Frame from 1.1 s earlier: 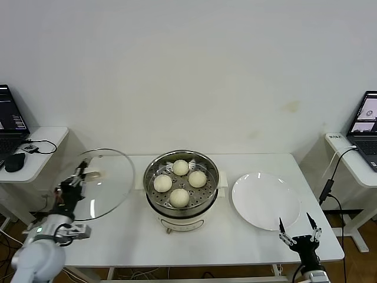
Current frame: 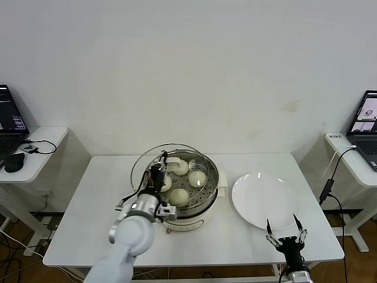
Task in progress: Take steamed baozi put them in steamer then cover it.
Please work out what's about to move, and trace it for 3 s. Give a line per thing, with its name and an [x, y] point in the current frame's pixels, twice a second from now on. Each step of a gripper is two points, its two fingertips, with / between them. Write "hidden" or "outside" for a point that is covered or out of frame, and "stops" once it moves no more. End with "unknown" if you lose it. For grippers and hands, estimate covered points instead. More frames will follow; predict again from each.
glass lid with white handle: [170, 175] [181, 178] stops
robot's left gripper: [164, 152]/[164, 154] [179, 153]/[180, 155] [180, 156]/[180, 157] [180, 157]/[181, 159] [181, 157]/[181, 159] [178, 155]/[181, 168] [148, 175]/[165, 192]
robot's right gripper: [295, 215]/[269, 219] [295, 217]/[270, 221] [295, 218]/[270, 222] [295, 219]/[270, 223] [295, 219]/[270, 223] [294, 219]/[269, 223] [289, 220]/[264, 225]

